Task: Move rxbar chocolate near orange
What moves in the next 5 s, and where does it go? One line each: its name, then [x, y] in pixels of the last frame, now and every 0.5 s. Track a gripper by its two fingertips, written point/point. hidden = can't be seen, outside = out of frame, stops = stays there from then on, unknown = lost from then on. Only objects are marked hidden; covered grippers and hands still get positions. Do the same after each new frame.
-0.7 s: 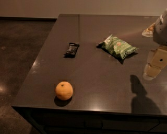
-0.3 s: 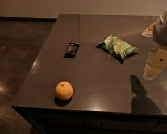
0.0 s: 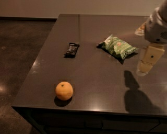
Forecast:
robot gripper: [135, 33]/[140, 75] [121, 31]/[128, 67] [107, 30]/[119, 62] [94, 30]/[111, 58] [81, 30]/[102, 57] [71, 33]/[95, 57] [67, 34]/[92, 56] [65, 35]/[91, 55] [62, 37]/[88, 54] [61, 41]/[85, 54] [63, 45]/[81, 54]

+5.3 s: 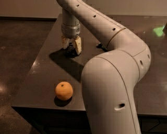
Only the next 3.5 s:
black chocolate RXBAR: [72, 49] [71, 49] [70, 49] [69, 51] [70, 59] [71, 68] [73, 74] [75, 75]
robot gripper: [65, 48]/[79, 54] [65, 49]/[76, 53] [65, 49]/[74, 53] [65, 50]/[73, 54] [67, 58]/[73, 63] [70, 66]/[74, 72] [70, 72]/[74, 79] [61, 66]/[83, 77]

